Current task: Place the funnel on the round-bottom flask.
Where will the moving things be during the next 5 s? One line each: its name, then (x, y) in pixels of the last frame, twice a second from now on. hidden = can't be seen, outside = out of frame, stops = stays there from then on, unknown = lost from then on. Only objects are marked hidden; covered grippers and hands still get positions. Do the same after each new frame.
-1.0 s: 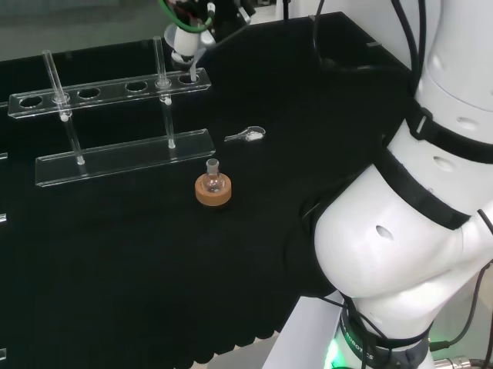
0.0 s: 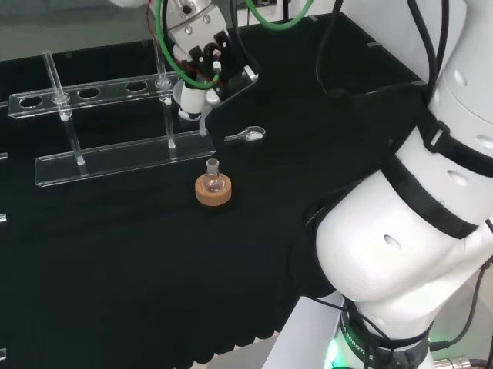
translucent plastic funnel: (196, 104) (198, 118) (203, 130) (205, 135) (206, 139) (207, 144) (208, 148) stops
robot's hand: (194, 99) (195, 113) (200, 124) (203, 127) (202, 134) (203, 138) (203, 144) (205, 146) (211, 148) (211, 146) (212, 144)

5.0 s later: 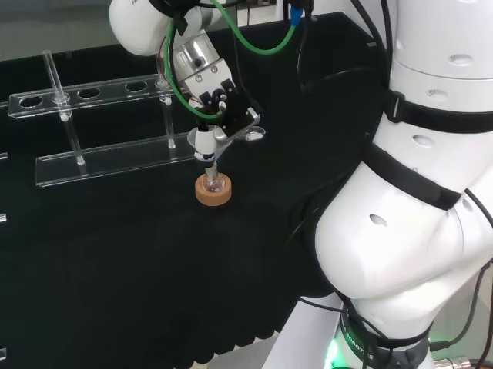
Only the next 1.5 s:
robot's hand: (212, 143) (206, 144) (197, 140) (198, 111)

